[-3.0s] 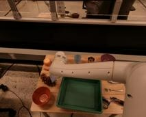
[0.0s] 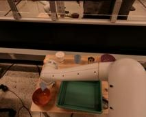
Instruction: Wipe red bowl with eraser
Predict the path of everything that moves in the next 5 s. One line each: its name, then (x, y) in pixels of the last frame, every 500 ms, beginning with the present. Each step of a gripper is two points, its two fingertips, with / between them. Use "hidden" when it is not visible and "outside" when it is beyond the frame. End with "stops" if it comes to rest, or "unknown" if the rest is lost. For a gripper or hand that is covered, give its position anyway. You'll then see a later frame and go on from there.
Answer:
blue eraser: (43, 86) (40, 86) (36, 86) (34, 90) (31, 92) (28, 96) (26, 99) (27, 103) (29, 105) (31, 105) (34, 105)
red bowl: (42, 97) (40, 99) (40, 99) (41, 99) (39, 100) stops
robot's right gripper: (46, 85)/(45, 83) (43, 84)/(42, 83) (38, 85)/(37, 83) (37, 88)/(36, 87) (33, 91)/(32, 89) (27, 91)/(25, 89) (28, 99)/(27, 97) (30, 102)/(29, 100) (31, 102)/(30, 101) (34, 103)/(32, 102) (37, 103)/(35, 102)

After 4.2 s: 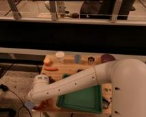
blue eraser: (29, 105) (32, 105) (35, 104) (35, 101) (32, 100) (29, 100) (27, 102) (29, 105) (32, 105) (35, 103) (35, 100)
robot's right gripper: (32, 103)/(31, 101) (35, 103)/(33, 102) (37, 102)/(36, 101) (38, 98)/(36, 97) (35, 97)/(34, 96) (30, 98)/(28, 97) (29, 100)/(27, 99) (31, 104)/(29, 103) (34, 105)/(32, 104) (38, 102)/(36, 100) (37, 98)/(36, 97)

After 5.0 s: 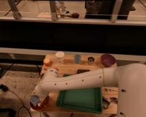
blue eraser: (35, 100) (29, 100) (27, 103) (30, 105) (33, 103) (34, 100) (35, 98) (36, 98) (37, 97) (38, 97) (39, 96)
robot's right gripper: (37, 98)/(36, 97) (31, 98)/(29, 97) (28, 101)/(26, 100) (31, 104)/(30, 103) (41, 101)/(39, 100) (40, 96)/(38, 95) (35, 97)/(33, 96) (36, 97)/(33, 96) (38, 96)/(37, 95) (40, 95)/(39, 94) (41, 94)/(40, 94)

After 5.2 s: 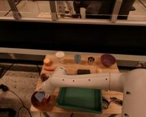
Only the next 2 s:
blue eraser: (40, 96) (39, 96) (38, 96) (36, 96) (34, 99)
red bowl: (41, 99) (40, 100) (39, 101) stops
robot's right gripper: (42, 94)/(41, 94) (44, 96)/(38, 91) (41, 94)/(39, 92) (38, 94)/(38, 93) (35, 96)/(34, 96)

